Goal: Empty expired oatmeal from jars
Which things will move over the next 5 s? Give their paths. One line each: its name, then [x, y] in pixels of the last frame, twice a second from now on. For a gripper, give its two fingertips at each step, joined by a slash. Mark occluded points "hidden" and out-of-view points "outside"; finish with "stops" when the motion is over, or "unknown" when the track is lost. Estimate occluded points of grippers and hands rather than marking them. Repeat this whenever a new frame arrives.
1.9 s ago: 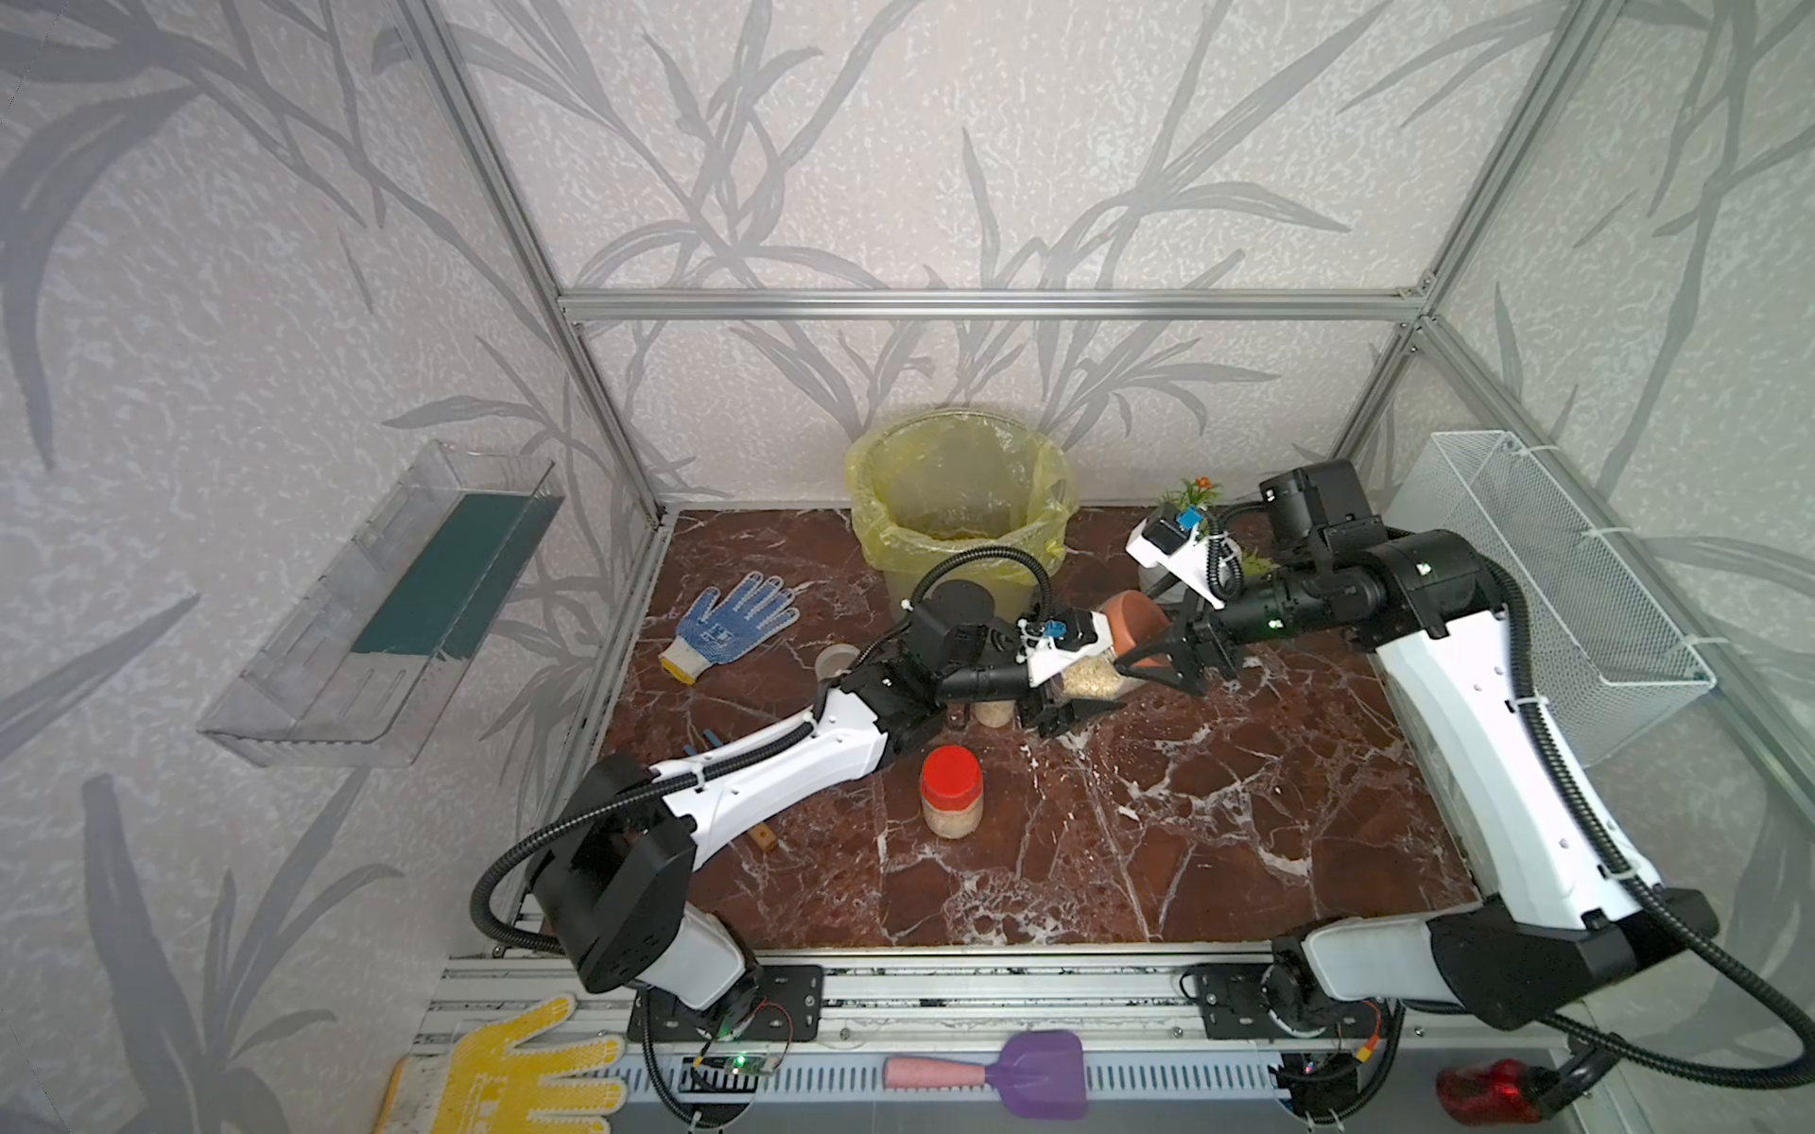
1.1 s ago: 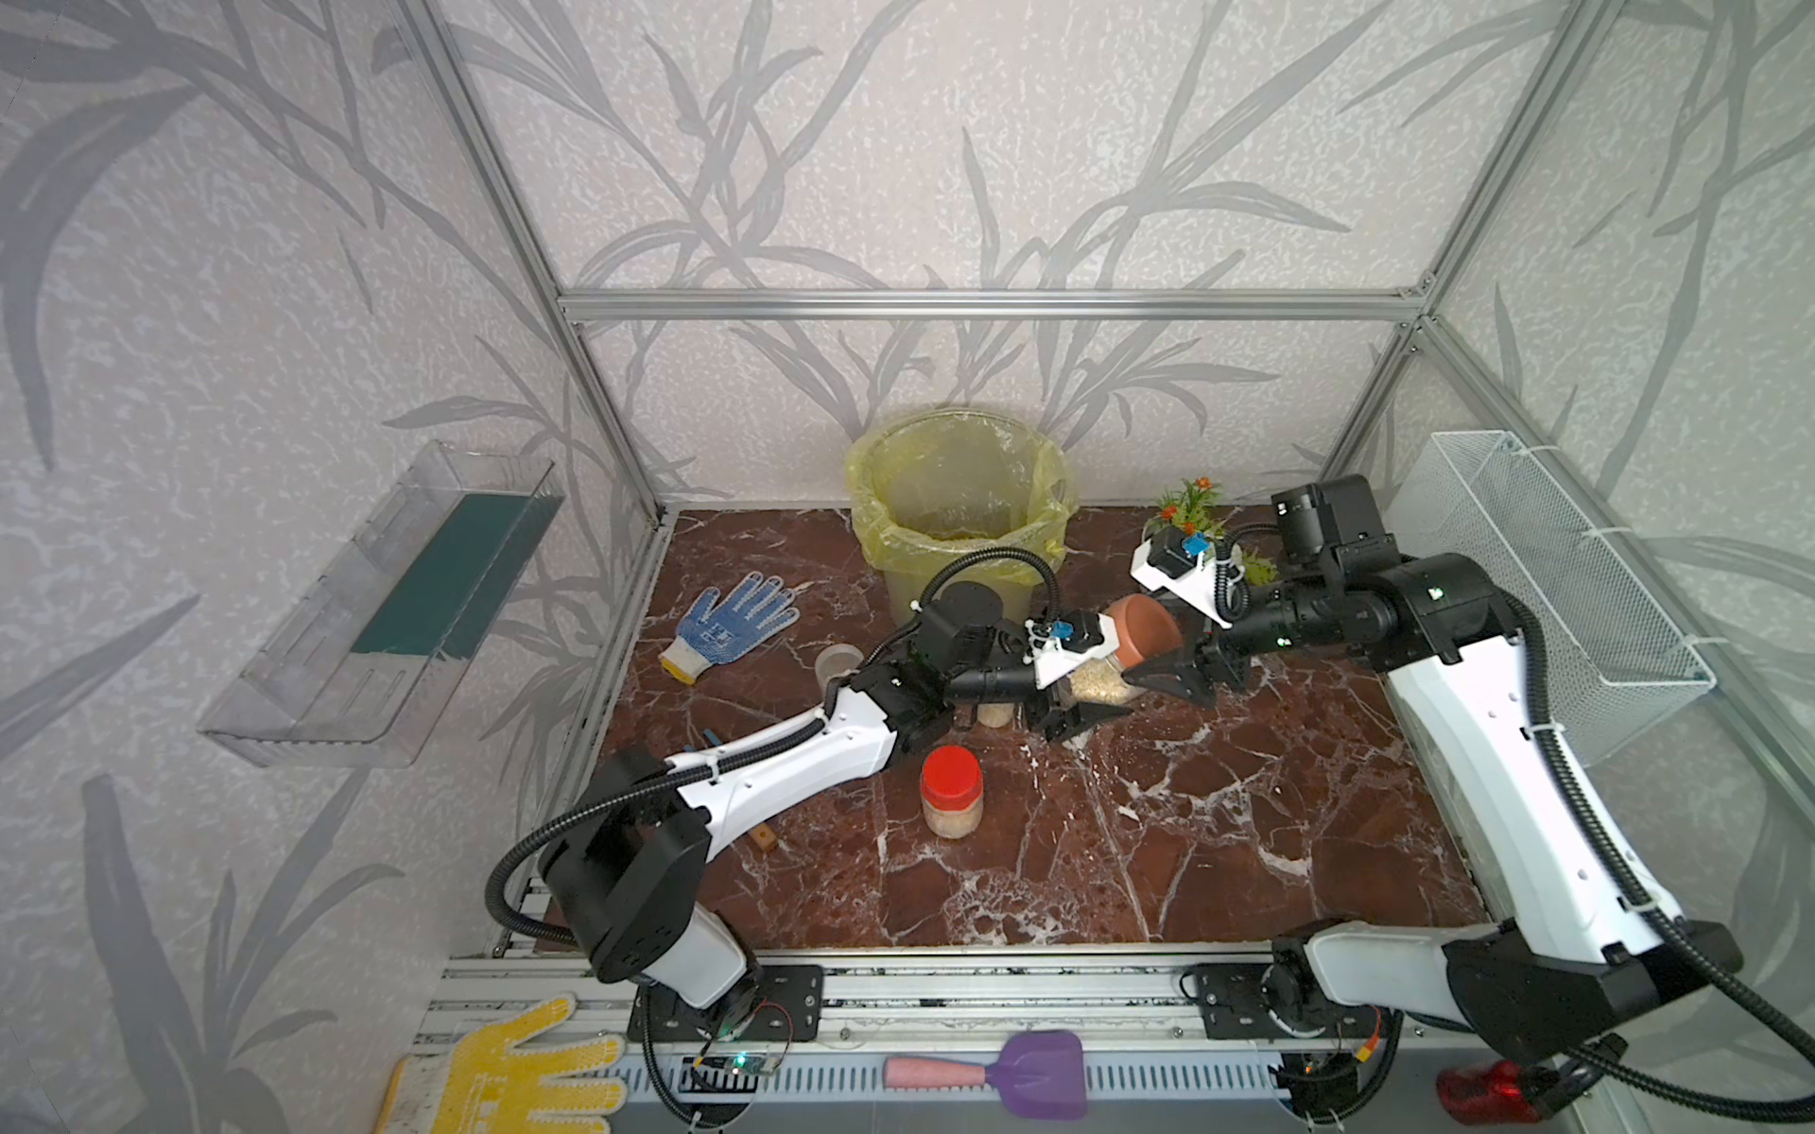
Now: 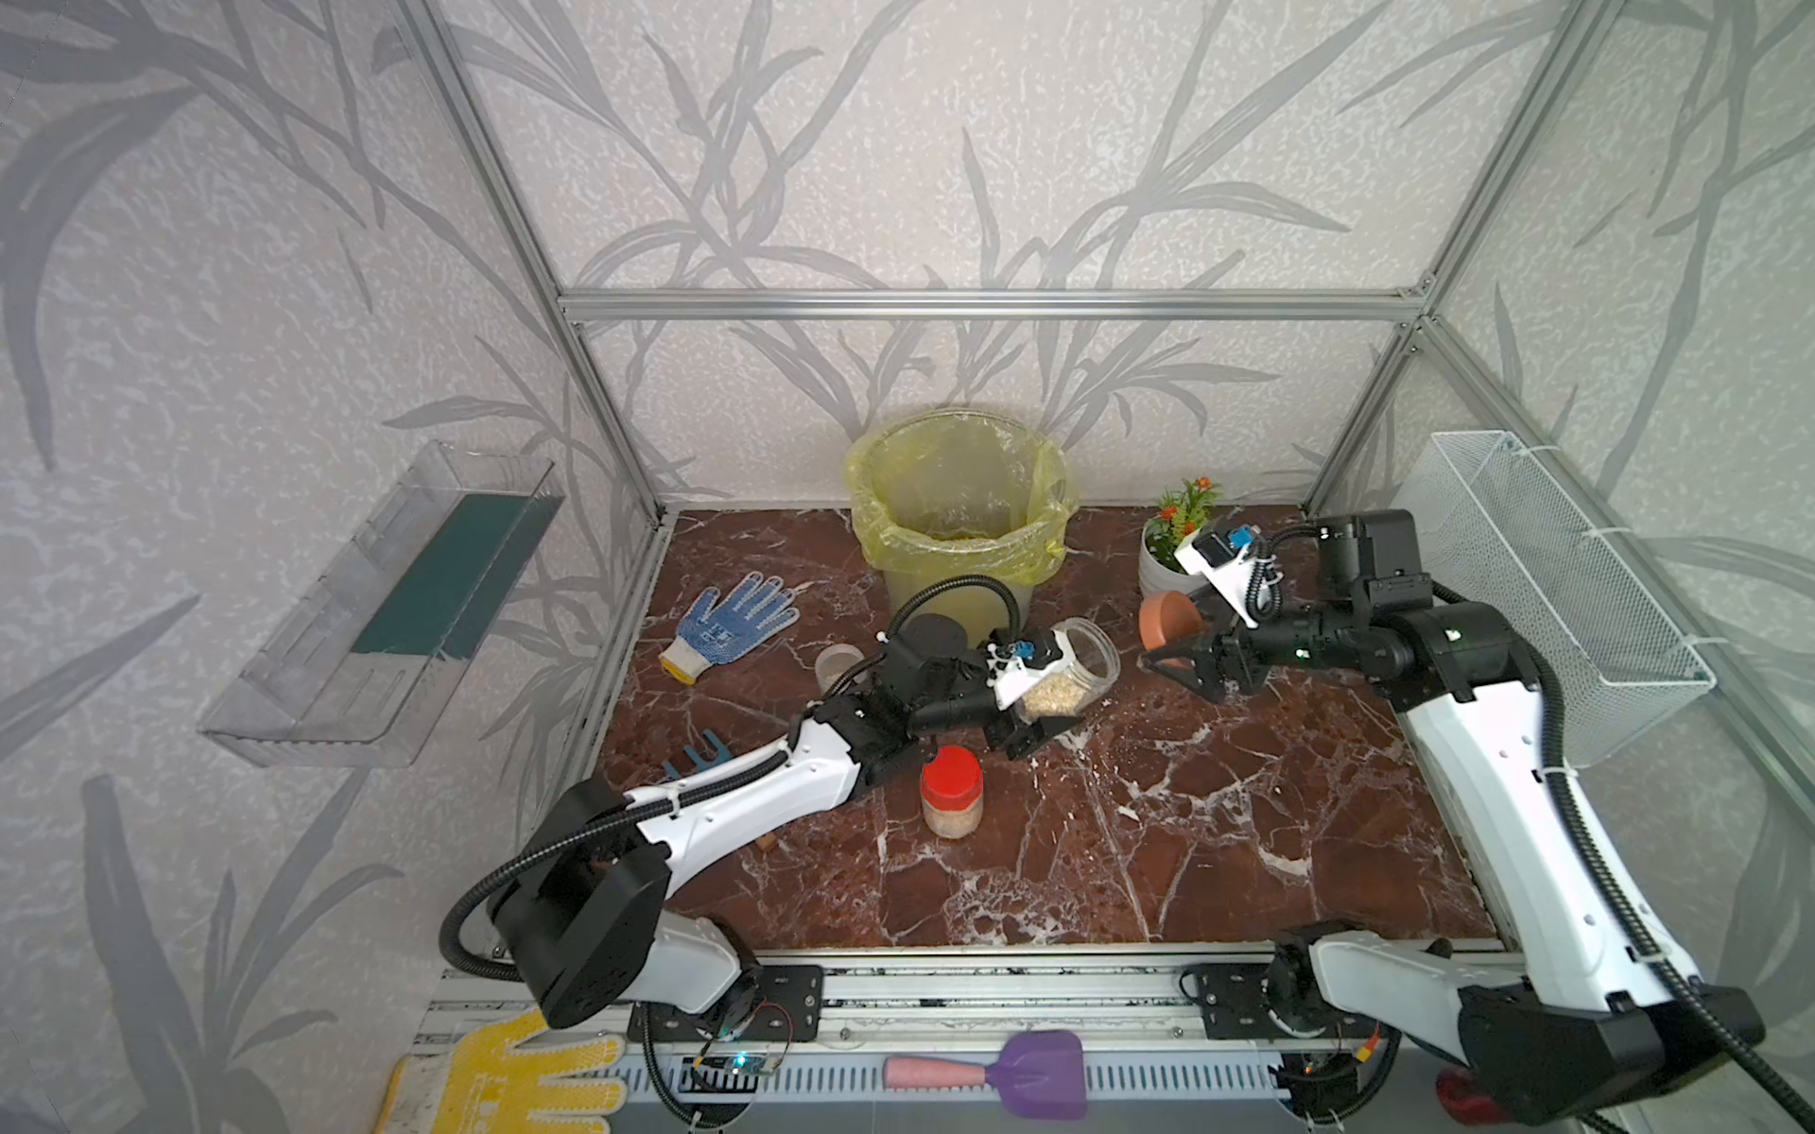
large clear oatmeal jar: [1069, 669] [1027, 680] [995, 683] [988, 682] [981, 680] [970, 683] [967, 680] [971, 622] [976, 563] [980, 517] [973, 509]
brown jar lid: [1171, 624] [1146, 703] [1143, 746] [1137, 751] stops
left gripper: [1078, 723]/[1035, 652] [1038, 731]/[995, 661] [1010, 731]/[964, 663] [1005, 730]/[957, 665] [1001, 729]/[950, 666] [993, 726]/[939, 666] [987, 726]/[936, 663] [990, 669]/[940, 606] [993, 612]/[945, 548] [995, 568]/[949, 506] [987, 556]/[942, 497]
right gripper: [1143, 661]/[1183, 601] [1131, 726]/[1151, 678] [1115, 754]/[1163, 726] [1106, 757]/[1160, 731] [1098, 760]/[1157, 737] [1095, 760]/[1154, 737] [1120, 737]/[1120, 686] [1075, 688]/[1093, 665] [1031, 639]/[1066, 645] [978, 575]/[1021, 608] [957, 517]/[989, 564]

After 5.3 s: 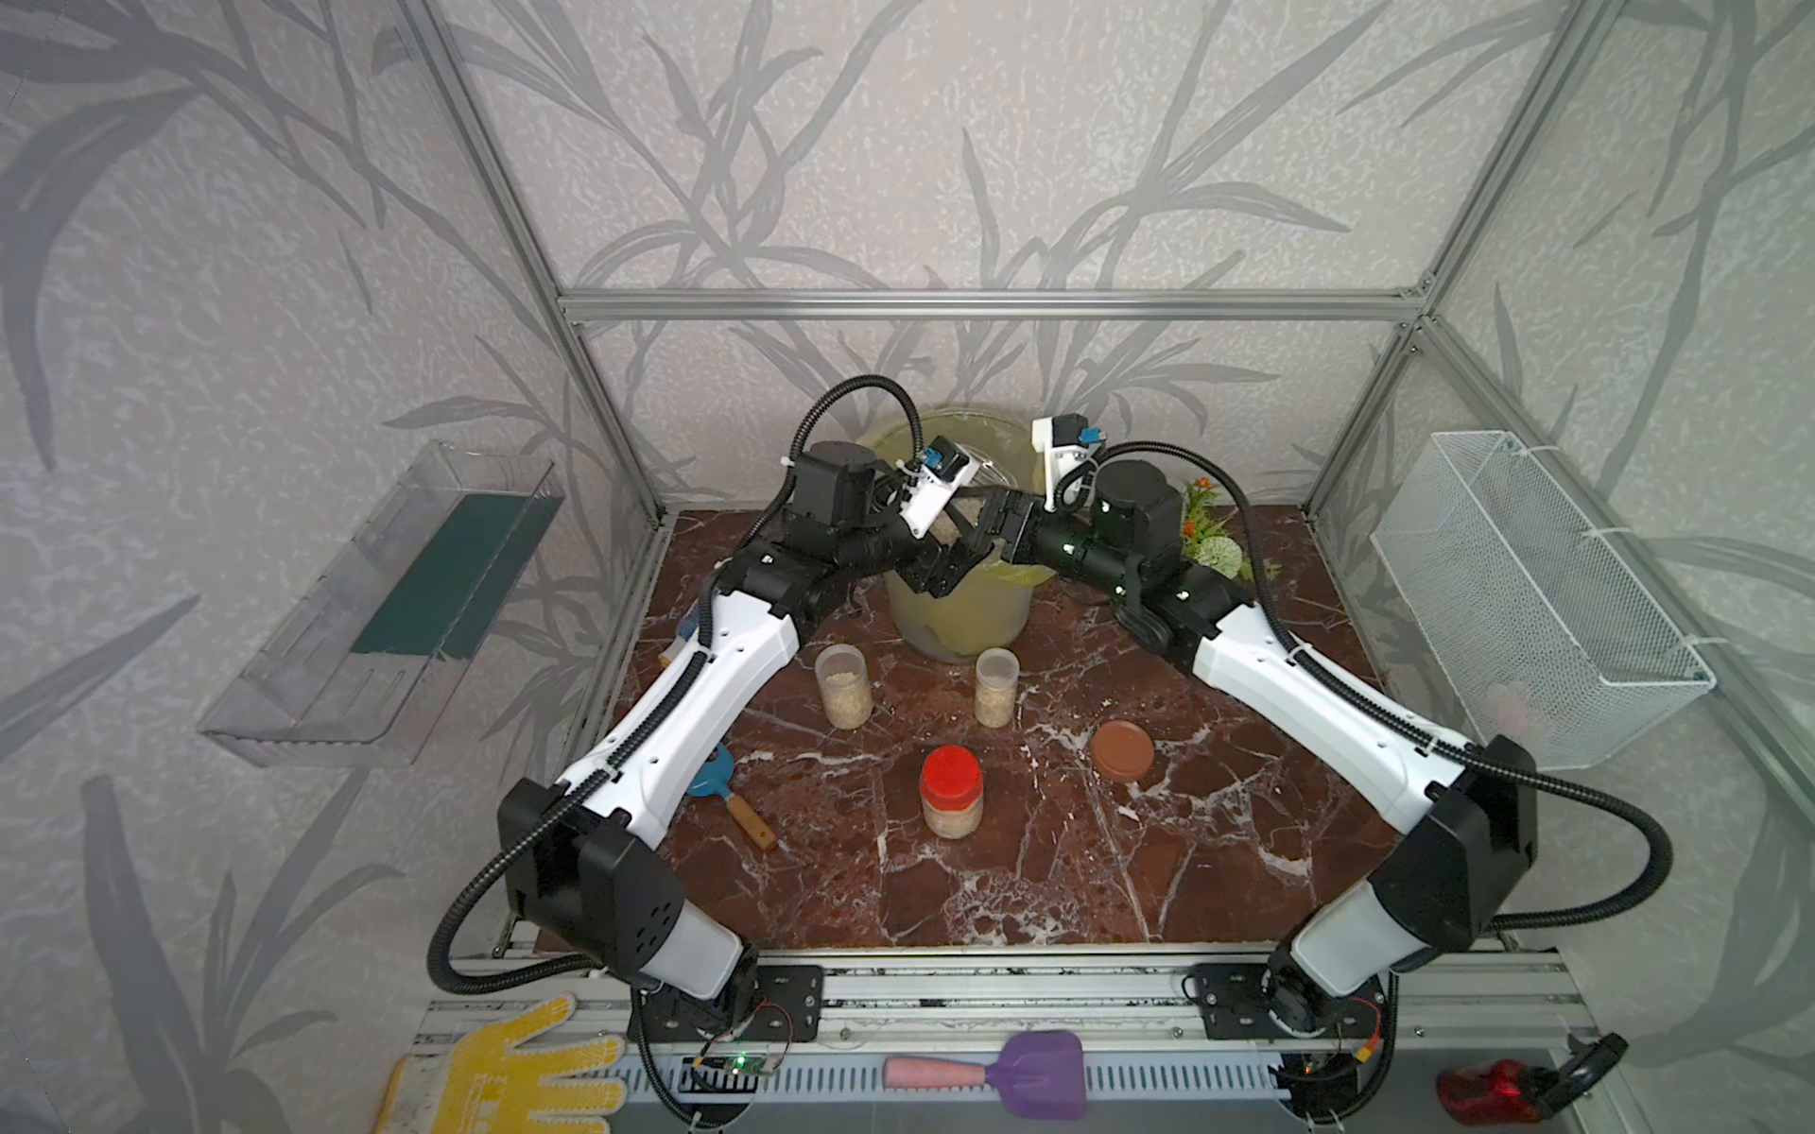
large clear oatmeal jar: [970, 502] [964, 494] [958, 490] [951, 487] [946, 483] [945, 484] [946, 486] [947, 489] [949, 484] [947, 460] [936, 456]
left gripper: [987, 547]/[939, 490] [981, 539]/[933, 482] [977, 536]/[928, 477] [970, 532]/[922, 475] [965, 528]/[917, 470] [959, 524]/[917, 468] [951, 518]/[917, 469] [942, 513]/[918, 470] [927, 490]/[897, 454] [917, 458]/[882, 427] [918, 450]/[887, 418]
right gripper: [950, 496]/[978, 541] [946, 484]/[968, 531] [941, 477]/[961, 526] [935, 473]/[953, 521] [933, 464]/[948, 514] [934, 456]/[951, 509] [936, 450]/[956, 506] [938, 445]/[962, 503] [942, 441]/[968, 500] [948, 414]/[970, 479] [938, 410]/[958, 473]

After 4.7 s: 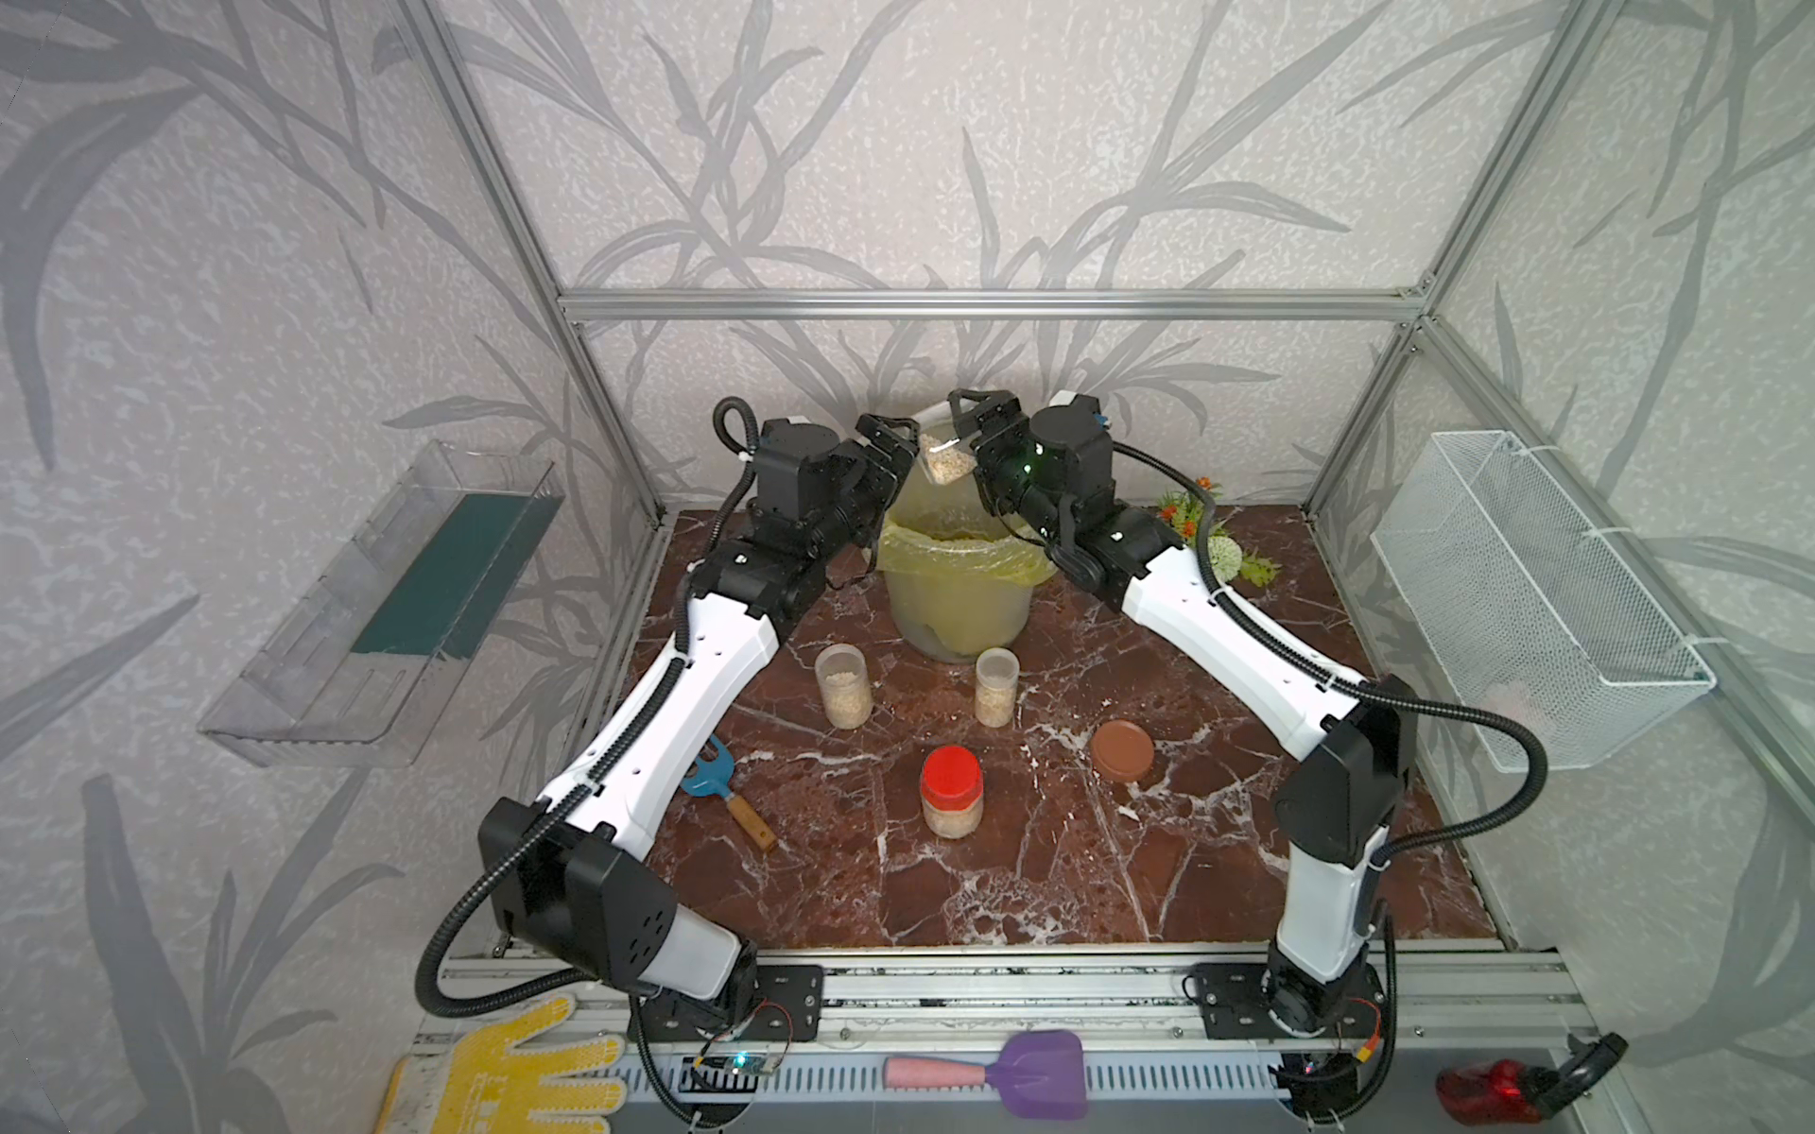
left gripper: [916, 445]/[882, 417] [919, 454]/[890, 420] [923, 446]/[901, 411] [926, 446]/[908, 408] [927, 448]/[909, 407] [929, 450]/[907, 407] [940, 447]/[919, 407] [931, 437]/[905, 400] [935, 440]/[912, 403] [922, 408]/[897, 369] [966, 446]/[929, 417]
right gripper: [950, 397]/[970, 465] [930, 420]/[950, 479] [926, 409]/[946, 475] [923, 405]/[943, 473] [923, 404]/[942, 473] [926, 404]/[942, 475] [938, 407]/[952, 480] [936, 413]/[953, 489] [987, 439]/[1008, 514] [1112, 476]/[1144, 537] [1158, 571]/[1178, 619]

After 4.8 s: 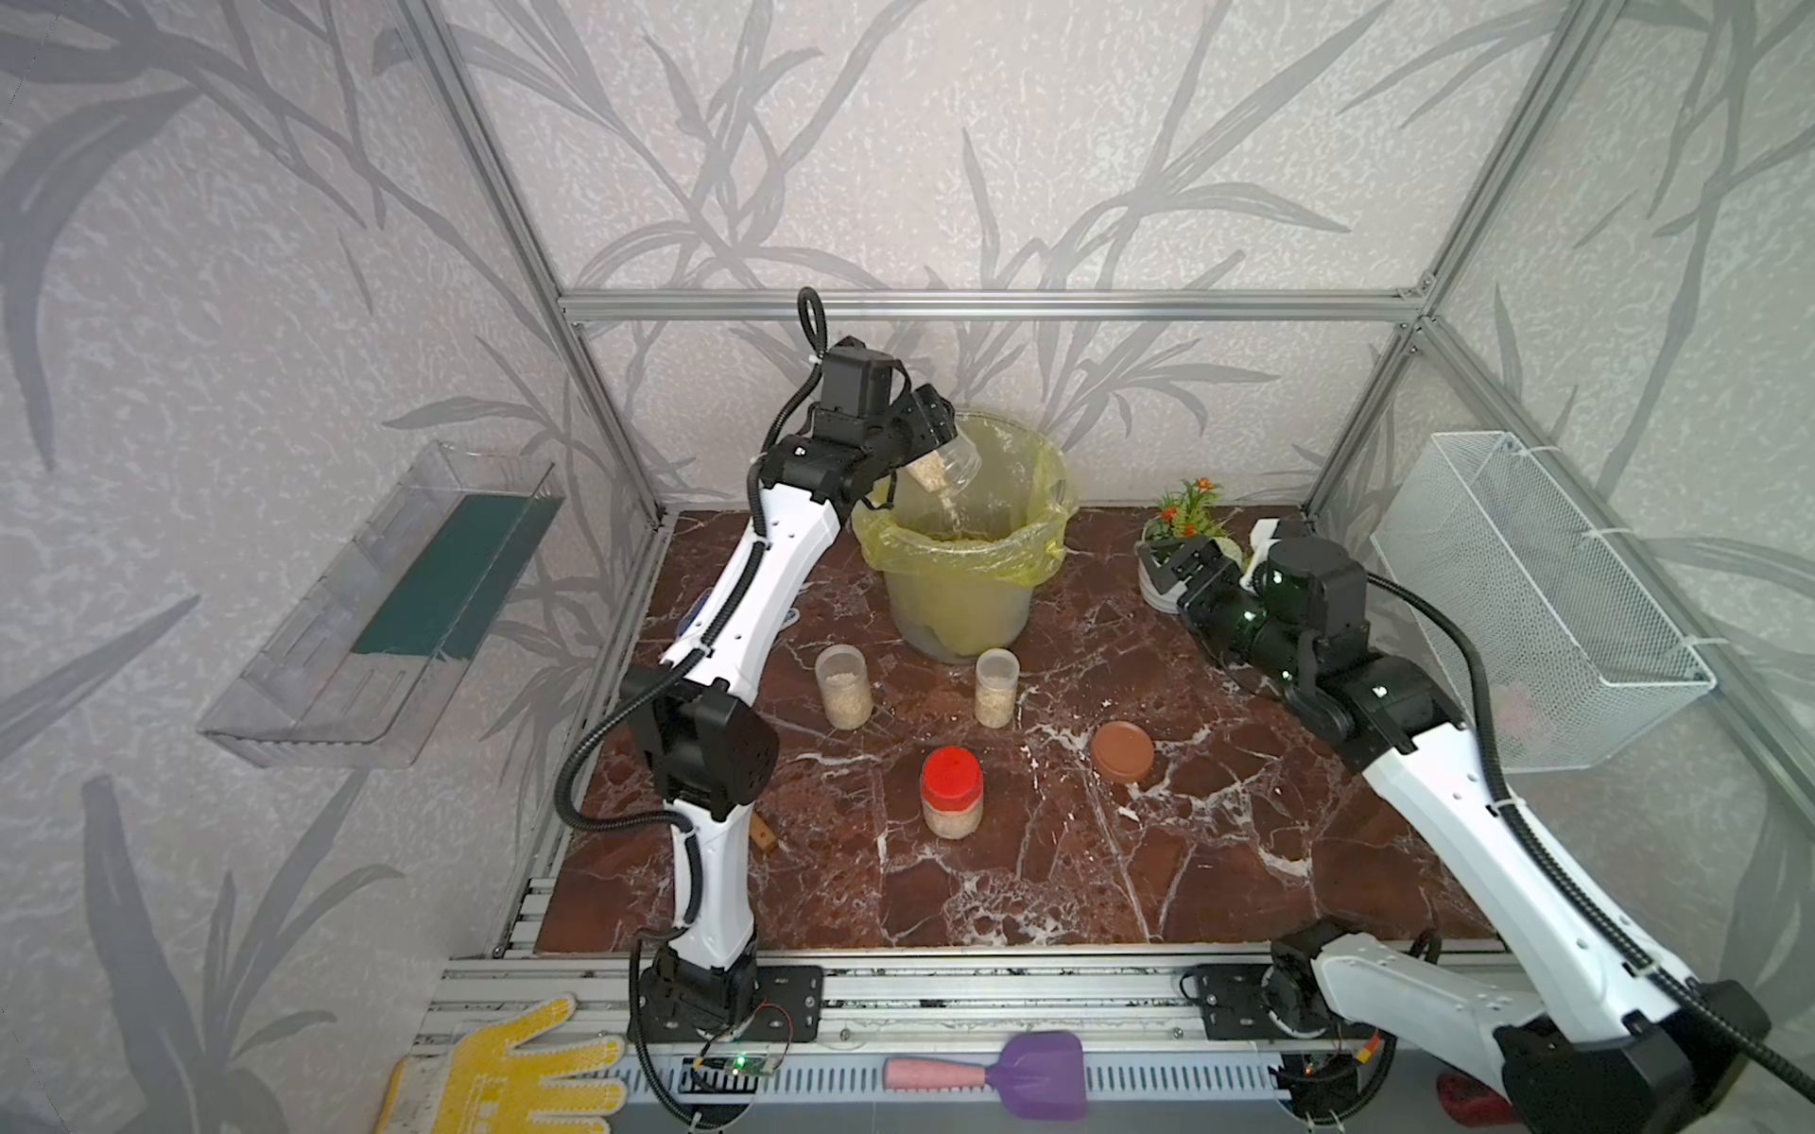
large clear oatmeal jar: [942, 456] [959, 487] [963, 497] [961, 490] [972, 493] [964, 484] [960, 479] [961, 479] [940, 488] stops
left gripper: [953, 428]/[925, 394] [987, 472]/[935, 451] [999, 491]/[935, 477] [995, 485]/[932, 471] [1006, 484]/[940, 471] [995, 471]/[933, 463] [978, 471]/[934, 448] [964, 482]/[944, 428] [926, 500]/[907, 445] [921, 505]/[905, 450] [907, 513]/[896, 456]
right gripper: [1160, 550]/[1180, 601] [1155, 603]/[1174, 647] [1143, 635]/[1166, 674] [1130, 632]/[1156, 672] [1122, 626]/[1151, 670] [1100, 610]/[1132, 655] [1057, 581]/[1087, 629] [1004, 547]/[1032, 601] [969, 515]/[1002, 577] [937, 492]/[969, 558] [933, 465]/[956, 539]

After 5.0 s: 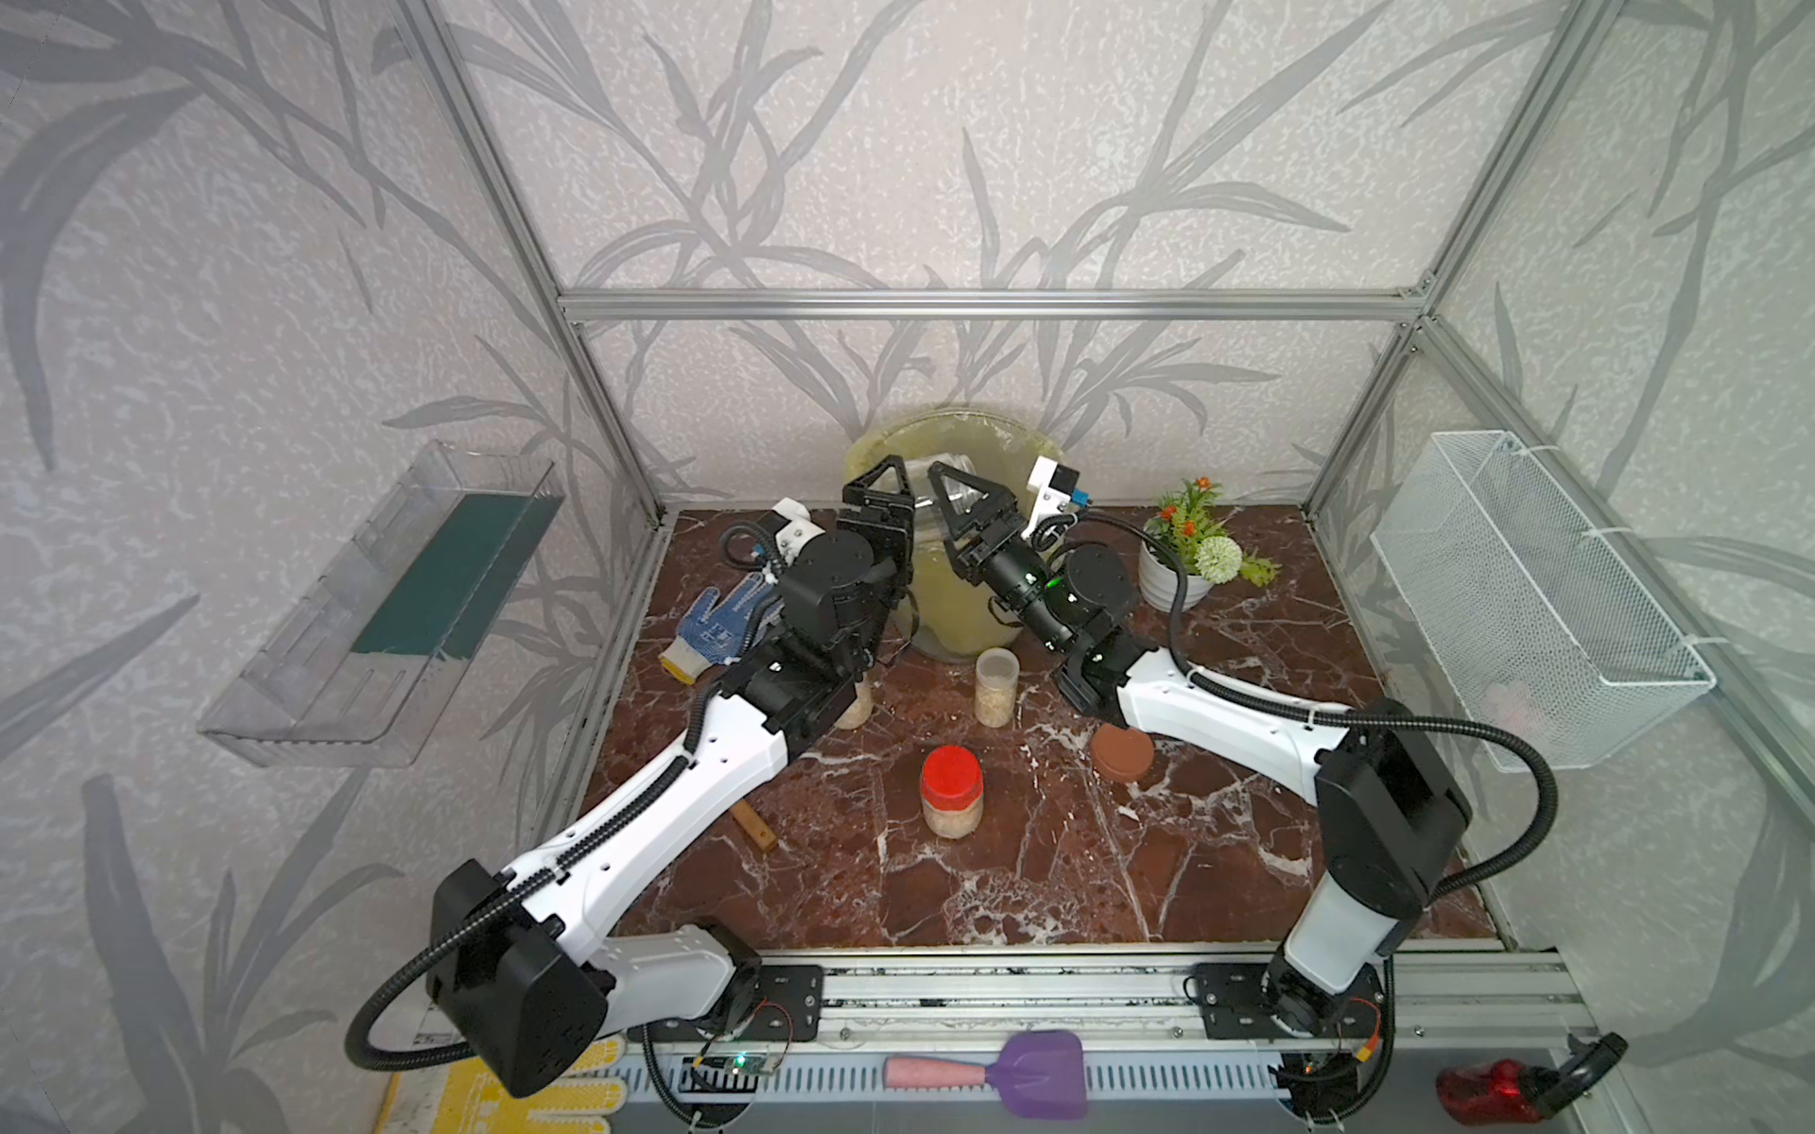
large clear oatmeal jar: [933, 493] [933, 498] [942, 505] [988, 525] [1112, 595] [1191, 712] [1183, 700] [1155, 687] [1128, 674] [1112, 675] [1112, 678]
left gripper: [907, 513]/[896, 456] [910, 518]/[901, 461] [916, 522]/[907, 468] [888, 509]/[881, 454] [854, 558]/[842, 507] [856, 641]/[837, 595] [859, 669]/[837, 621] [863, 676]/[839, 629] [866, 683]/[841, 637] stops
right gripper: [933, 465]/[956, 539] [933, 463]/[953, 539] [939, 468]/[959, 541] [995, 482]/[1017, 554] [1120, 547]/[1137, 618] [1183, 669]/[1194, 729] [1157, 663]/[1166, 720] [1126, 654]/[1135, 708] [1096, 644]/[1104, 696] [1078, 649]/[1089, 700] [1075, 655]/[1086, 703]

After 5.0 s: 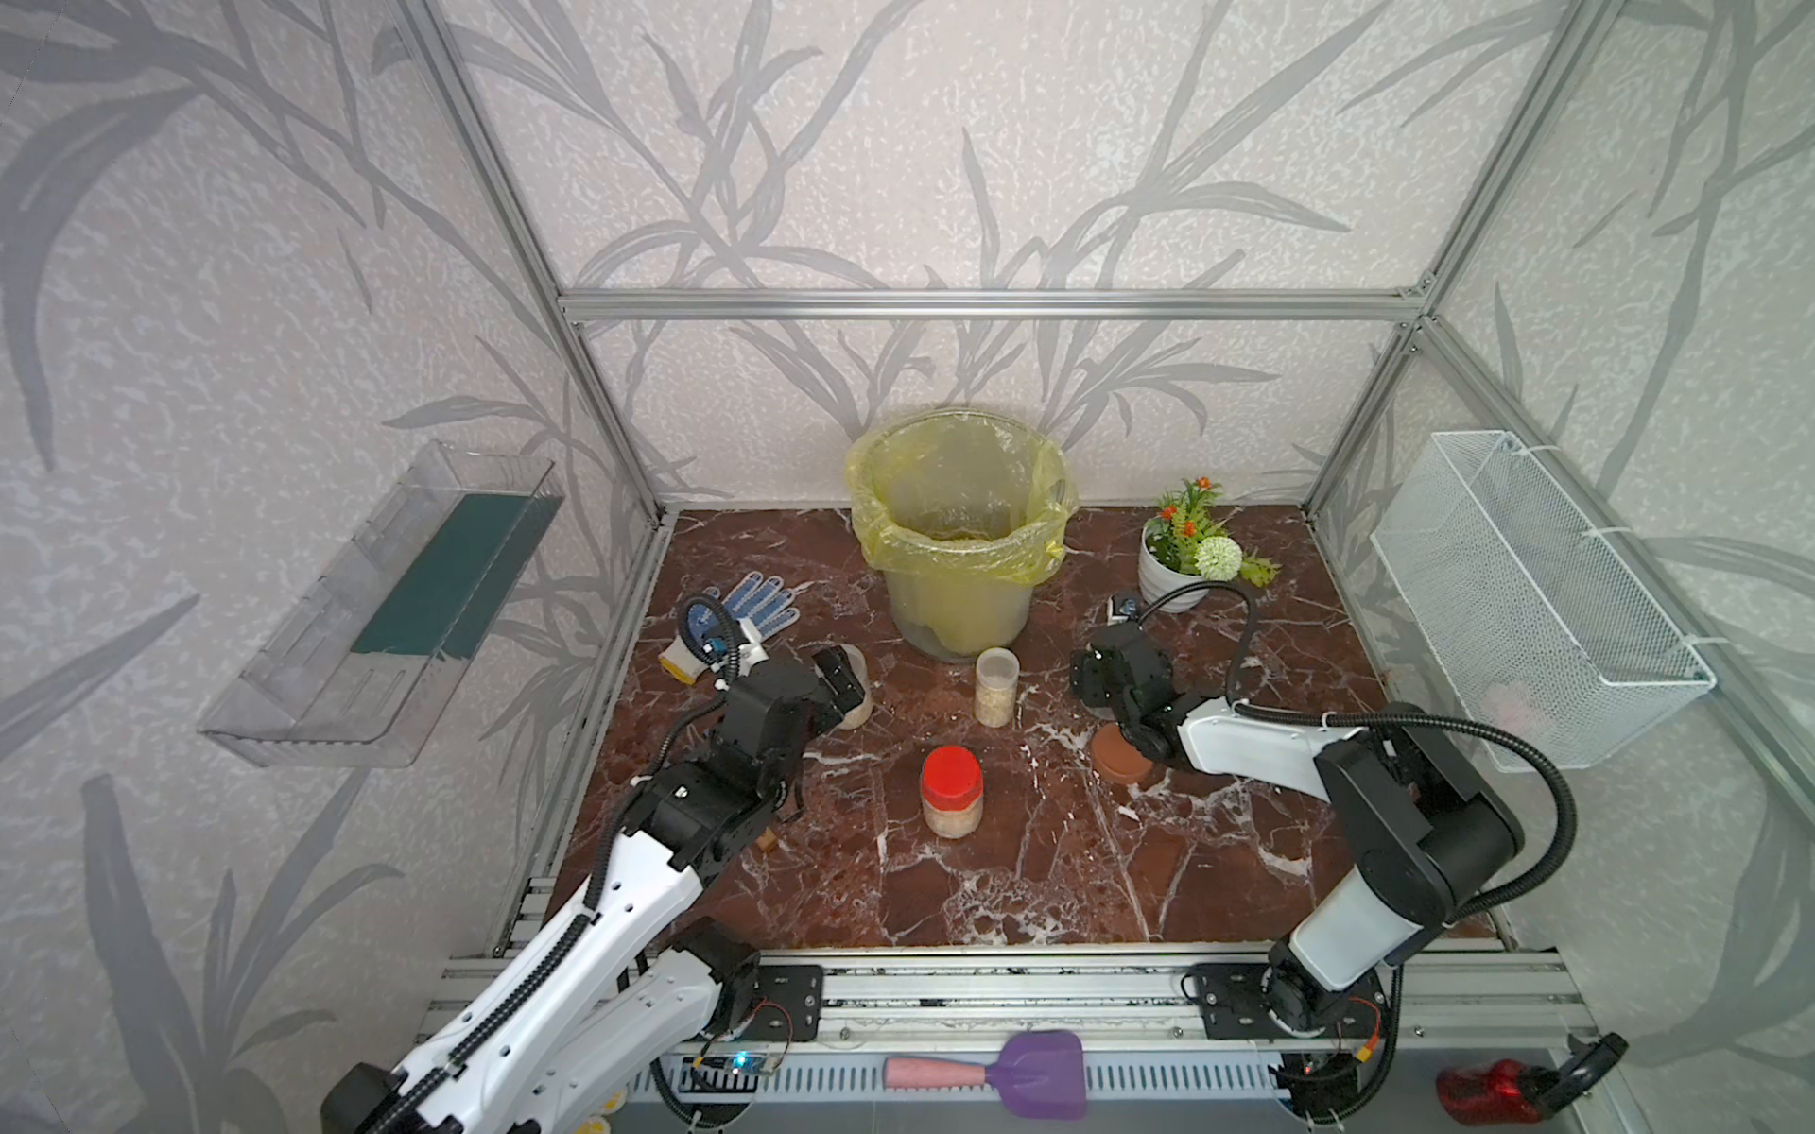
left gripper: [862, 695]/[837, 646] [860, 706]/[834, 658] [857, 714]/[834, 666] [856, 719]/[832, 671] [846, 734]/[821, 684] [838, 755]/[816, 704] [835, 771]/[815, 720] [835, 778]/[817, 727] [838, 782]/[821, 731] [845, 782]/[833, 730] [854, 777]/[848, 723]
right gripper: [1075, 655]/[1086, 703] [1075, 655]/[1086, 705] [1071, 657]/[1084, 708] [1074, 654]/[1088, 705] [1062, 666]/[1085, 720] [1023, 750]/[1065, 799] [967, 822]/[1018, 862] [925, 824]/[972, 861] [910, 807]/[951, 843] [913, 788]/[955, 824] [922, 774]/[970, 811]

